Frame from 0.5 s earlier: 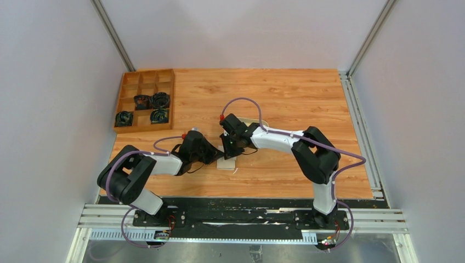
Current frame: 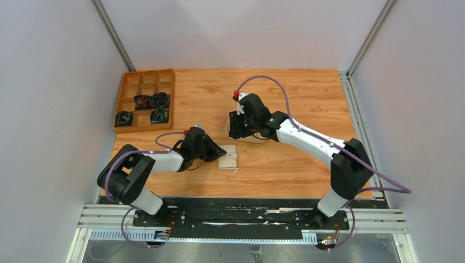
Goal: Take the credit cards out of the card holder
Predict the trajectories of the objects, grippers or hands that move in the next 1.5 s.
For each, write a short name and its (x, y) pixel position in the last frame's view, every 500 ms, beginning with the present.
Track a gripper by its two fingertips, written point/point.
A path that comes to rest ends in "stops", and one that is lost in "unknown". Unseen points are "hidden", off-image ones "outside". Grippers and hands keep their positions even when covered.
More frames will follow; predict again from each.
robot's left gripper: (224, 153)/(226, 151) (208, 124)/(226, 118) (175, 122)/(195, 118) (171, 123)/(191, 119)
robot's right gripper: (229, 135)/(236, 133) (247, 136)/(262, 132) (267, 126)/(287, 124) (269, 126)/(289, 125)

